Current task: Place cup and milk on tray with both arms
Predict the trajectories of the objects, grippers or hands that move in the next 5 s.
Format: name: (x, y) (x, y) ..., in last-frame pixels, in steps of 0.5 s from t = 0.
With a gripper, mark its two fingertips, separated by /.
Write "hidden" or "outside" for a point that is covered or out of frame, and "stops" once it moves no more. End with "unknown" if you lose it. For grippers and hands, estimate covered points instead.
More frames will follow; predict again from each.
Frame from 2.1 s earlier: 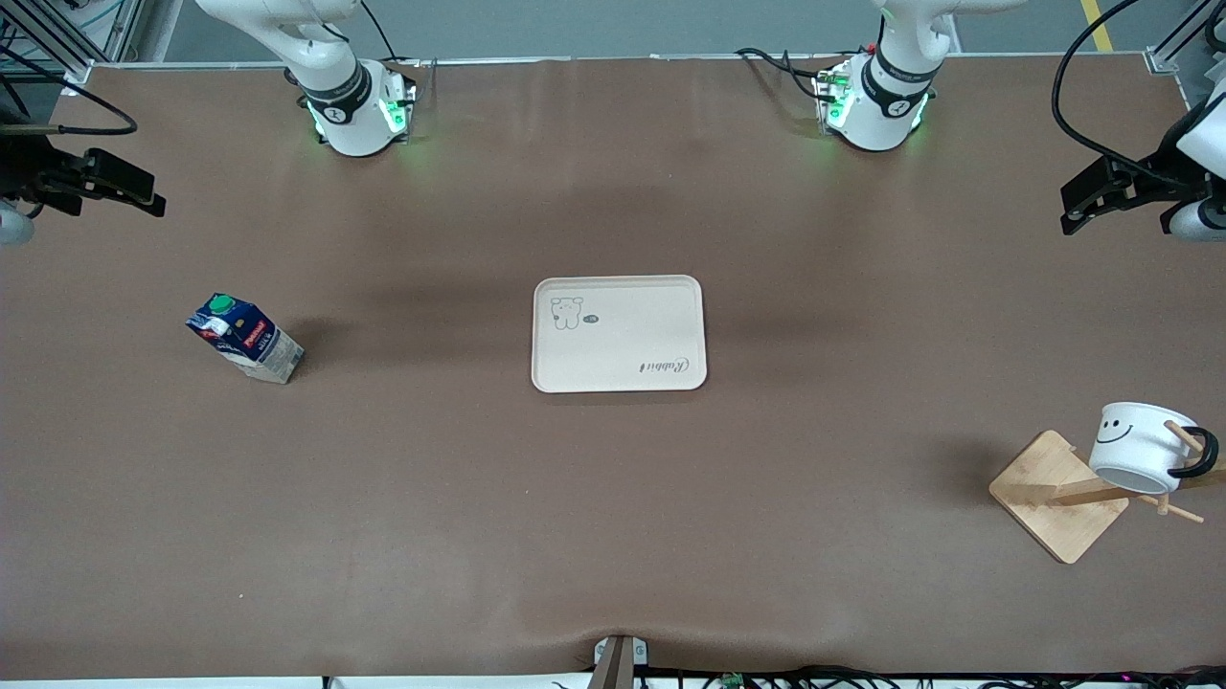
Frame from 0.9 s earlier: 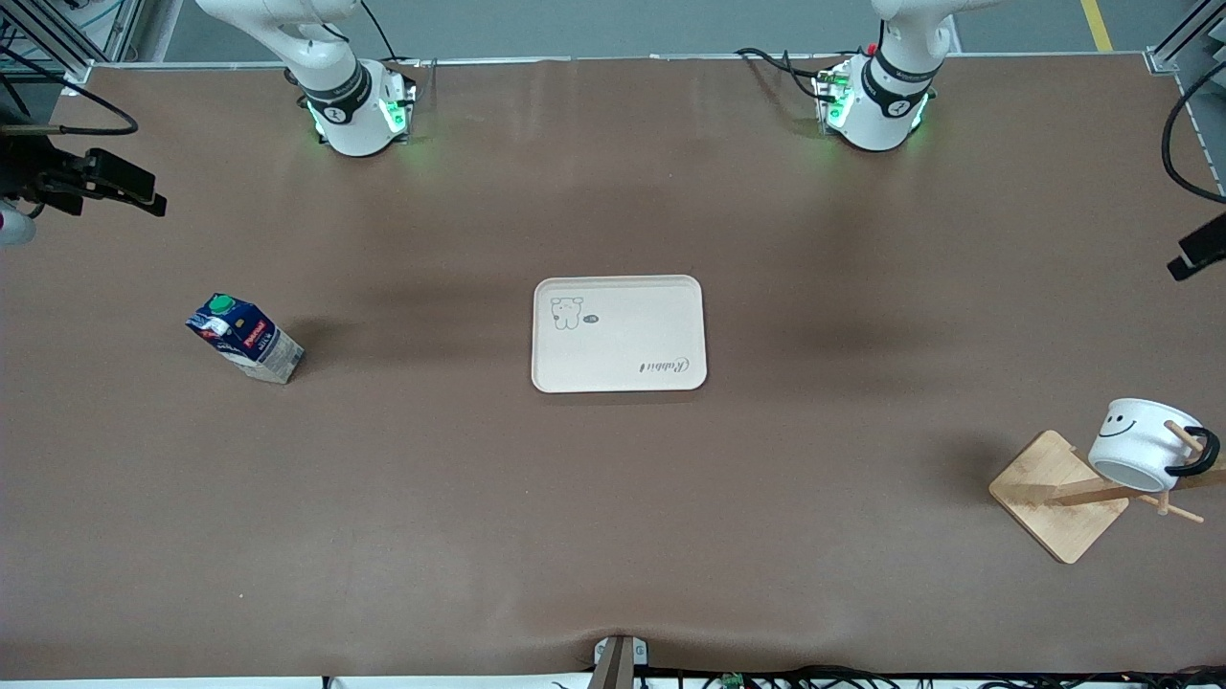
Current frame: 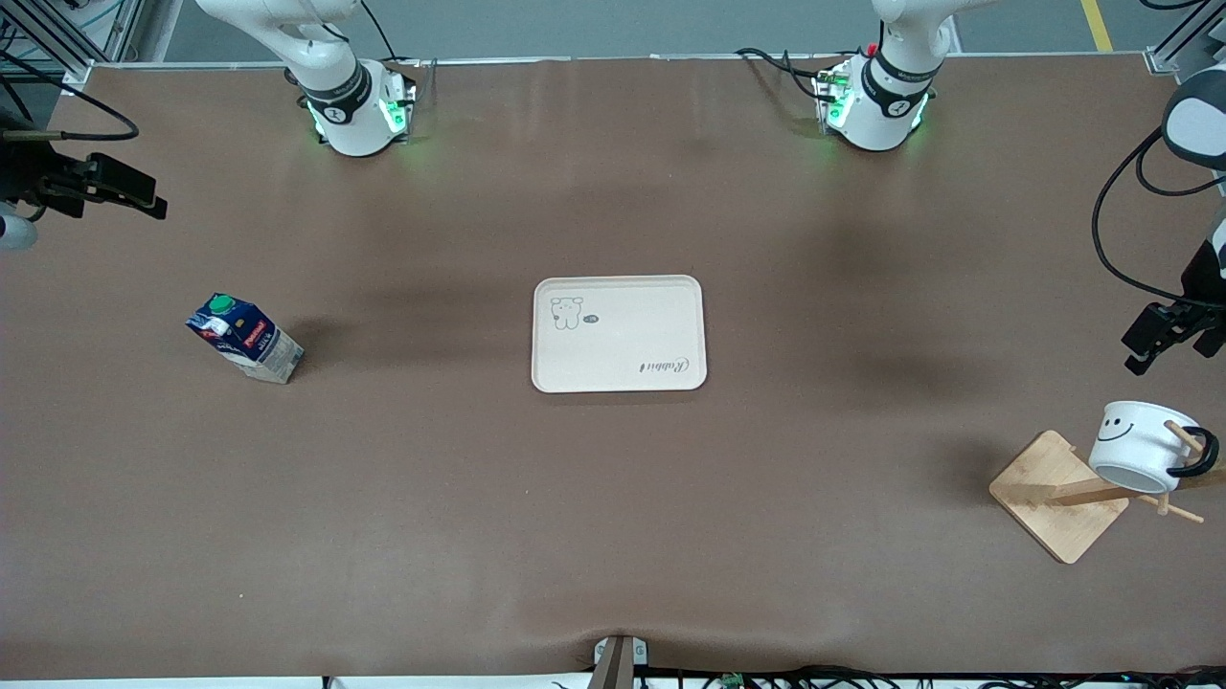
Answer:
white smiley mug: (1146, 446) (1146, 446) (1146, 452) (1141, 452) (1125, 434) (1110, 415) (1039, 393) (907, 366) (778, 340) (701, 323) (670, 315)
robot's left gripper: (1137, 371)/(1201, 354) (1123, 408)/(1171, 394) (1107, 427)/(1144, 418) (1104, 430)/(1110, 428) (1102, 430)/(1107, 429) (1085, 400)/(1090, 399) (1028, 359)/(1032, 358) (873, 329)/(877, 327) (750, 317)/(754, 315) (670, 320)/(672, 317) (644, 325)/(647, 322)
robot's right gripper: (85, 210)/(161, 211) (91, 216)/(166, 217) (91, 216)/(166, 218) (90, 217)/(166, 218) (91, 217)/(166, 218) (90, 217)/(166, 219) (90, 217)/(166, 219) (90, 217)/(165, 219) (91, 218)/(166, 219) (95, 231)/(168, 233) (114, 276)/(183, 280)

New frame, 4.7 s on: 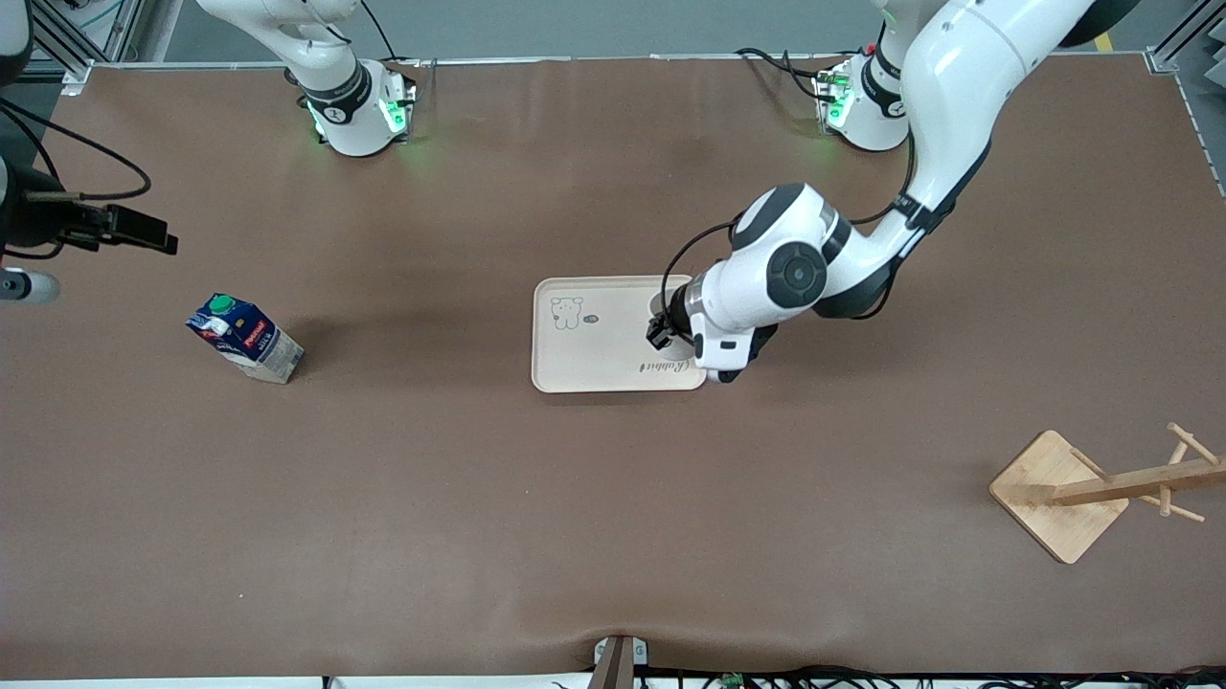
blue and white milk carton: (247, 339) (247, 339) (247, 339) (247, 339) (247, 339) (247, 339) (248, 338) (273, 316) (297, 295) (326, 276) (415, 288)
robot's left gripper: (654, 323)/(657, 320) (640, 323)/(642, 320) (645, 317)/(647, 314) (651, 323)/(653, 319) (649, 338)/(661, 314) (679, 352)/(709, 301) (776, 386)/(805, 331) (845, 402)/(893, 360) (960, 376)/(1025, 347) (1041, 354)/(1118, 333) (1082, 317)/(1170, 297)
robot's right gripper: (100, 243)/(172, 246) (125, 291)/(191, 298) (148, 294)/(206, 304) (159, 289)/(216, 303) (178, 289)/(232, 305) (199, 310)/(248, 326) (216, 309)/(250, 320) (216, 285)/(249, 293) (229, 256)/(265, 259) (291, 237)/(327, 240) (432, 237)/(465, 244)

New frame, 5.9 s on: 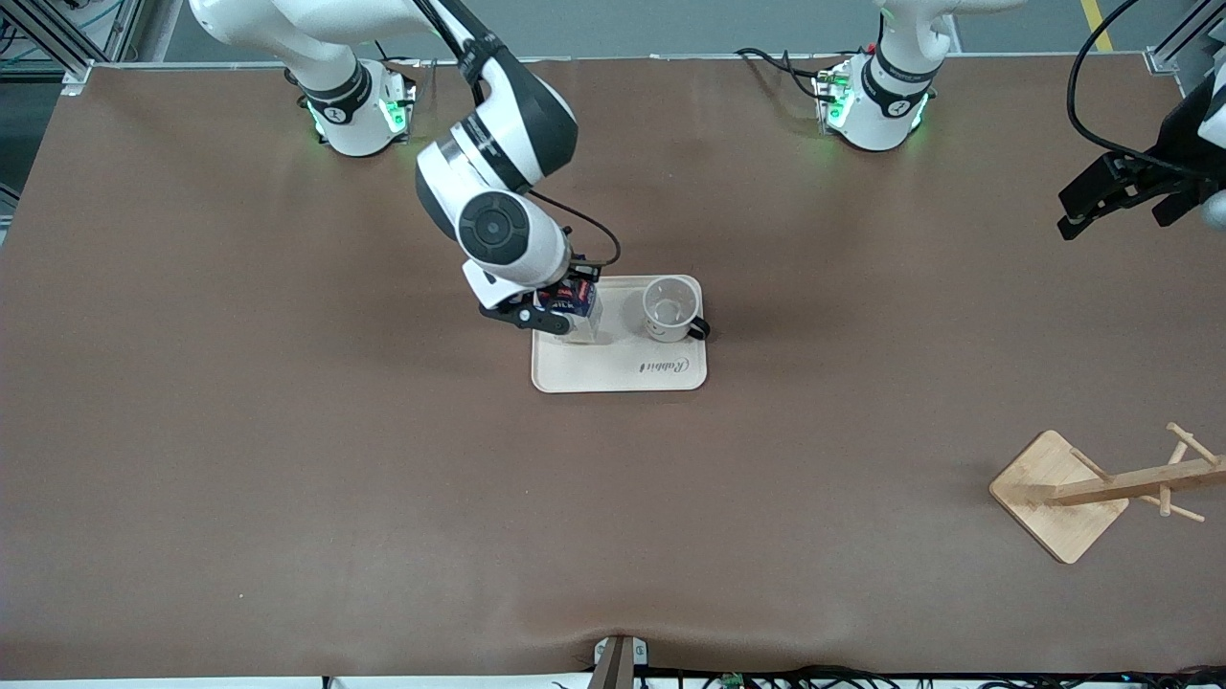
robot's right gripper: (549, 266)/(579, 273) (554, 288)/(582, 294) (543, 290)/(597, 299) (550, 292)/(605, 301) (546, 279)/(605, 288) (491, 275)/(555, 290) (353, 270)/(421, 292) (179, 258)/(253, 272) (85, 230)/(160, 239) (65, 227)/(143, 229) (66, 231)/(142, 234)

